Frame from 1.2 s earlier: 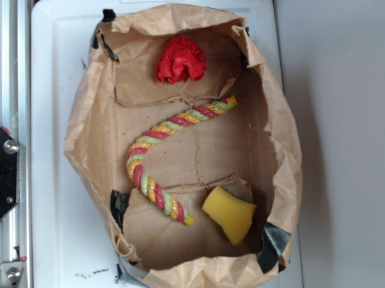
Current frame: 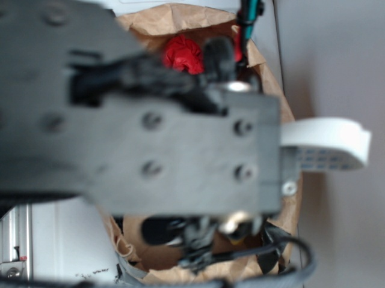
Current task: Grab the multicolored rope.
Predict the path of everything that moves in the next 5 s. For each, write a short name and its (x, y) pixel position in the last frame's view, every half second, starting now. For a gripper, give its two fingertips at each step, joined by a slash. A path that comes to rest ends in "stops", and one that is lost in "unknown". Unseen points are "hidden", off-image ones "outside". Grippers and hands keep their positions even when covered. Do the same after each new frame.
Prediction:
robot's right gripper: (202, 131)/(213, 209) (203, 135)/(221, 202) (184, 118)/(210, 176) (185, 108)/(213, 165) (178, 111)/(207, 164) (179, 99)/(209, 145) (189, 94)/(219, 137) (194, 101)/(223, 142) (191, 102)/(221, 142) (187, 102)/(216, 140) (195, 110)/(210, 130)

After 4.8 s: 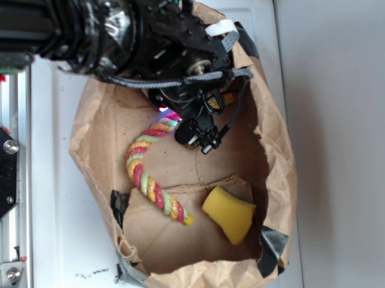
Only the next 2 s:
multicolored twisted rope: (150, 142) (145, 149) (140, 157) (137, 163) (141, 161)
robot's right gripper: (192, 107)/(212, 133) (196, 111)/(210, 128) (184, 124)/(196, 142) (180, 132)/(189, 155) (203, 110)/(212, 137)

